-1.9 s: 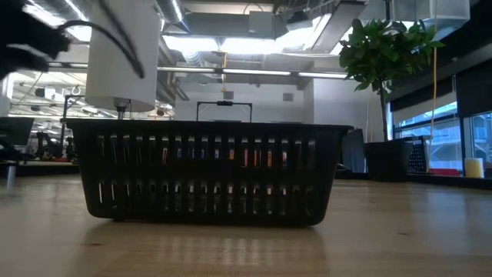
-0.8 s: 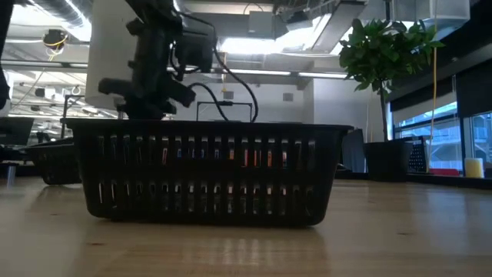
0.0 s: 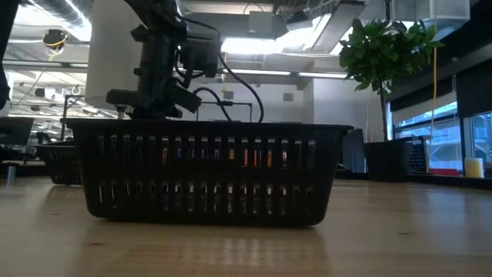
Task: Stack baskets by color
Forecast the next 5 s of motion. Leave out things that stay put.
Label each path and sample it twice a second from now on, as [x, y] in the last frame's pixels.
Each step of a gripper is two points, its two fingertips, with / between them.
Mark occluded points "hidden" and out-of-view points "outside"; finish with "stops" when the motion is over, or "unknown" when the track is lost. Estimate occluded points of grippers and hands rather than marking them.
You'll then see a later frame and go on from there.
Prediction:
robot's left gripper: [149, 153]/[149, 153] [158, 153]/[156, 153] [159, 141]/[156, 141] [172, 39]/[169, 35] outside outside outside outside outside stops
robot's right gripper: outside outside outside outside outside outside outside [235, 45]/[233, 57] [233, 115]/[231, 121] [223, 133]/[222, 137] [216, 168]/[216, 169]

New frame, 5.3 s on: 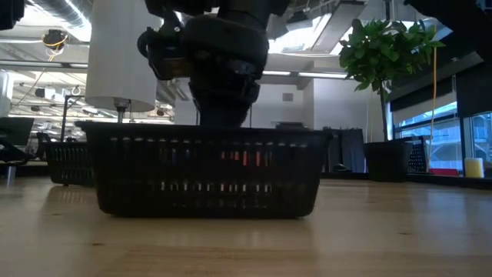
black slotted basket: [205, 170] [189, 130] [178, 99] [173, 92] [172, 63] [175, 53] [177, 43] [179, 41] [180, 42] [179, 42] [155, 52]
robot's left gripper: outside outside outside outside outside outside outside [140, 7]/[129, 8] [147, 29]/[138, 31] [137, 31]/[137, 31] [113, 31]/[113, 31]
robot's right gripper: [203, 165]/[203, 165] [178, 89]/[178, 89] [182, 91]/[182, 91] [182, 89]/[183, 89] [184, 49]/[184, 49] [189, 36]/[190, 36] [191, 37]/[191, 38] [191, 38]/[191, 38] [191, 38]/[191, 38] [190, 37]/[191, 37] [202, 12]/[203, 14]

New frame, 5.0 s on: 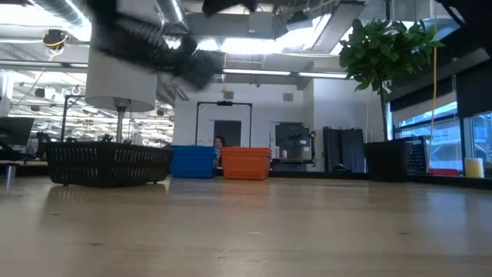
black slotted basket: [155, 52] [129, 51] [116, 93] [112, 120] [112, 143] [112, 159] stops
robot's left gripper: [113, 31]/[113, 31] [105, 27]/[105, 27] [110, 79]/[110, 79] [112, 110]/[112, 110] [128, 116]/[130, 117] [138, 110]/[145, 110] [146, 41]/[150, 37] [139, 10]/[142, 6] [138, 7]/[141, 2] [137, 6]/[139, 1] [123, 7]/[122, 2]
robot's right gripper: [202, 12]/[203, 14] outside outside outside outside outside outside outside outside outside outside

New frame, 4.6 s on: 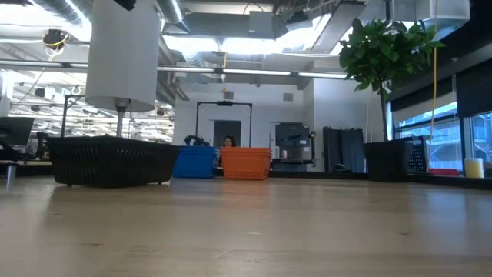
black slotted basket: hidden hidden hidden hidden [438, 125] [341, 127] [243, 132] [237, 145] [231, 157] [226, 168] [226, 168]
robot's left gripper: [135, 5]/[136, 0] [123, 7]/[122, 2] [123, 7]/[122, 2] [123, 7]/[121, 2] [117, 7]/[114, 2] [112, 9]/[108, 5] [110, 10]/[106, 5] [108, 12]/[104, 8] stops
robot's right gripper: outside outside outside outside [450, 101]/[450, 102] [301, 75]/[301, 75] [249, 127]/[248, 127] [253, 138]/[250, 137] [251, 137]/[248, 137] [245, 125]/[233, 123] [222, 7]/[220, 13]

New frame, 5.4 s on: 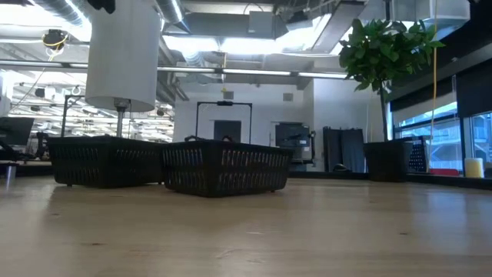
black slotted basket: [226, 168] [226, 168] [226, 168] [226, 168] [226, 168] [226, 168] [226, 168] [227, 168] [231, 156] [223, 98] [191, 62]
robot's left gripper: [112, 9]/[103, 6] [111, 8]/[109, 7] [139, 3]/[125, 0] [167, 50]/[152, 52] [180, 111]/[163, 114] [194, 124]/[178, 127] [194, 136]/[178, 138] [203, 153]/[188, 157] [200, 174]/[190, 177] [191, 135]/[191, 135] [172, 59]/[172, 59]

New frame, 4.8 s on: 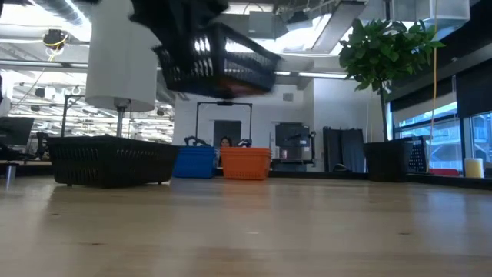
black slotted basket: [112, 164] [112, 164] [112, 164] [115, 164] [127, 163] [129, 165] [129, 165] [133, 165] stops
black slotted basket: [112, 159] [112, 159] [112, 159] [115, 159] [127, 159] [129, 161] [129, 161] [133, 161] stops
black slotted basket: [218, 63] [151, 60] [105, 82] [105, 110] [119, 115] [129, 116] [135, 124] [139, 134] [140, 140] stops
robot's left gripper: [192, 72]/[192, 72] [124, 61]/[124, 61] [77, 85]/[77, 85] [69, 122]/[69, 122] [86, 120]/[86, 120] [101, 118]/[101, 118] [105, 126]/[105, 126] [116, 126]/[110, 127] [119, 126]/[114, 126] [129, 109]/[124, 109] [128, 100]/[128, 100]

